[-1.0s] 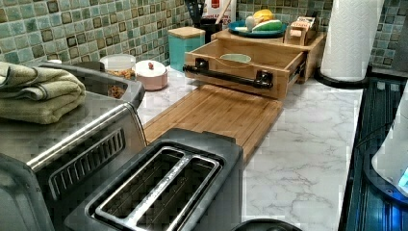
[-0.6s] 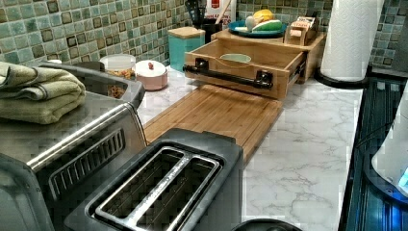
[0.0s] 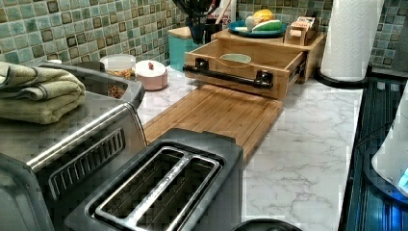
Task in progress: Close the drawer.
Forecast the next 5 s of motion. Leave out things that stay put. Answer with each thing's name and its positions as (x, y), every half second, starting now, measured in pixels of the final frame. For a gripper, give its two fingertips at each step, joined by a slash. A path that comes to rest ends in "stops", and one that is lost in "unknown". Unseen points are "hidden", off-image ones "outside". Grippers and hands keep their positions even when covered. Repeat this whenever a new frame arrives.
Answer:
wooden drawer with black handle: (243, 67) (243, 67) (243, 67) (243, 67) (243, 67) (243, 67) (246, 65) (252, 61) (257, 58) (262, 54) (265, 52)
black robot gripper: (194, 43)/(198, 42) (188, 59)/(193, 58) (188, 78)/(192, 77) (195, 93)/(200, 93) (198, 98)/(203, 98) (211, 90)/(216, 89) (222, 84)/(226, 84) (228, 79)/(233, 79) (234, 74)/(239, 74) (240, 69)/(245, 69) (244, 66)/(249, 66)

